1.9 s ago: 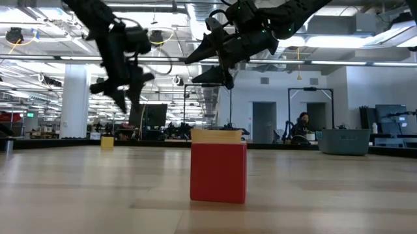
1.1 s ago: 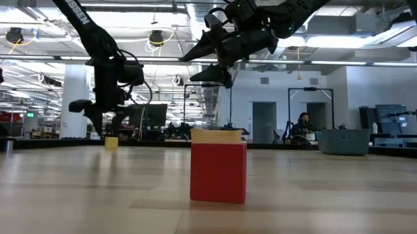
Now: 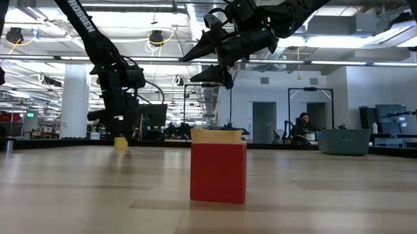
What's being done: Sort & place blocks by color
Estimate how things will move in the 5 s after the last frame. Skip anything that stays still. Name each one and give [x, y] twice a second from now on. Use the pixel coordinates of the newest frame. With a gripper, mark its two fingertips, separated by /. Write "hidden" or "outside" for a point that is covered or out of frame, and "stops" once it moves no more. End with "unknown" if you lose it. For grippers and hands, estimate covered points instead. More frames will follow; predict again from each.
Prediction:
yellow block: [121, 142] [130, 142] [190, 92] [204, 87] [205, 120] hidden hidden hidden hidden hidden hidden
robot's left gripper: [118, 141]/[128, 141] [128, 146]/[133, 145] [192, 97]/[195, 92] [207, 89]/[209, 87] [206, 124]/[209, 123] [203, 124]/[209, 123] [199, 91]/[204, 88] [217, 60]/[220, 56] [216, 47]/[220, 44] [219, 41]/[222, 36] [225, 38]/[230, 33]
robot's right gripper: [182, 58]/[189, 79] [182, 60]/[190, 81] [225, 33]/[233, 50] [229, 56]/[238, 74] [233, 52]/[243, 70] [237, 59]/[249, 76] [240, 60]/[250, 76] [253, 49]/[261, 64] [287, 31]/[294, 51] [282, 35]/[290, 56] [287, 41]/[294, 61]

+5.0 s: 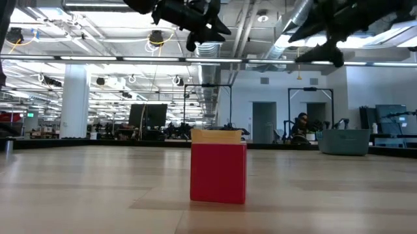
robot's left gripper: [225, 38]/[230, 33] [216, 30]/[223, 24] [172, 19]/[177, 11] [77, 52]/[74, 40] outside outside outside outside outside outside outside
robot's right gripper: [287, 41]/[294, 61] [271, 48]/[273, 75] [236, 29]/[244, 59] [157, 32]/[180, 63] [118, 38]/[155, 71] [127, 49]/[166, 79] [130, 51]/[169, 81] [131, 53]/[171, 83] [128, 50]/[169, 81] [127, 46]/[170, 79] [184, 21]/[223, 47]

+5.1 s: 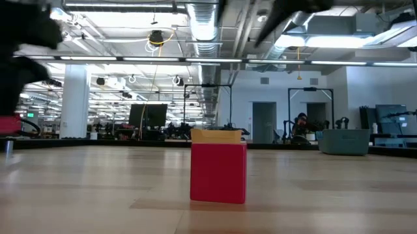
long red block: [5, 124] [108, 42] hidden hidden hidden [223, 10] [230, 21] [236, 33] [241, 34] [264, 47] [350, 65]
robot's left gripper: outside [135, 41]/[130, 30] outside outside outside outside [224, 20]/[224, 12] [234, 35]/[235, 27] [240, 37]/[242, 28] [247, 40]/[250, 22] [252, 37]/[253, 10]
robot's right gripper: [212, 29]/[251, 49] [225, 57]/[265, 88] [254, 7]/[267, 47] outside/[249, 15] outside/[255, 12] outside/[254, 16] [254, 18]/[252, 42] [248, 23]/[247, 53] [240, 23]/[238, 42] [242, 30]/[242, 42] [340, 67]/[348, 78]

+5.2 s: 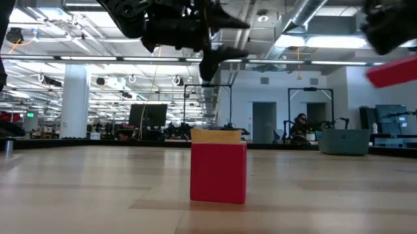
flat red block: hidden hidden hidden hidden hidden hidden hidden hidden [244, 90] [243, 25] [243, 16]
robot's left gripper: [249, 51]/[250, 27] [227, 93]/[228, 77] [227, 93]/[228, 79] [224, 99]/[227, 87] [212, 110]/[209, 103] [214, 116]/[209, 112] [217, 144]/[213, 144] [215, 158]/[212, 159] [239, 105]/[238, 102] [241, 24]/[238, 20] [241, 23]/[239, 19]
robot's right gripper: outside outside outside outside outside outside [352, 38]/[372, 57] [349, 38]/[368, 57] [287, 26]/[306, 48] outside/[268, 26] outside/[252, 26]

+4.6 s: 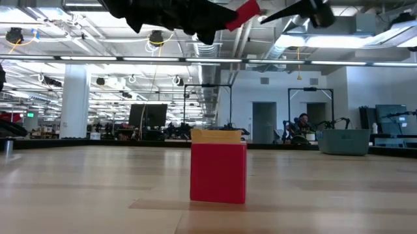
flat red block: [242, 15] [244, 16] [263, 30] hidden hidden hidden hidden hidden hidden hidden hidden
robot's left gripper: [240, 23]/[237, 19] [241, 24]/[239, 19] [241, 23]/[237, 13] [229, 52]/[222, 38] [218, 67]/[210, 55] [206, 76]/[195, 63] [194, 82]/[181, 69] [153, 99]/[131, 85] [182, 85]/[166, 70] [136, 150]/[108, 138] [138, 136]/[93, 122]
robot's right gripper: outside/[261, 24] [238, 3]/[251, 27] [253, 21]/[256, 26] outside outside outside outside outside outside outside/[406, 9] outside/[343, 39]

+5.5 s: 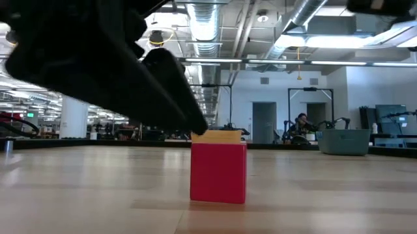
red cube: [218, 173] [236, 172] [246, 168] [257, 166] hidden hidden hidden hidden hidden hidden hidden
robot's left gripper: [204, 127]/[179, 124] [230, 170]/[211, 178] [251, 148]/[248, 148] [253, 145]/[255, 144] [256, 144]/[256, 144] [255, 143]/[262, 139] [256, 141]/[268, 132] [258, 140]/[269, 132] [269, 131]/[281, 120] [269, 131]/[281, 119] [265, 139]/[277, 128]
robot's right gripper: outside/[349, 5] outside outside/[390, 2] outside/[372, 14] [389, 9]/[393, 51] outside outside outside outside outside outside

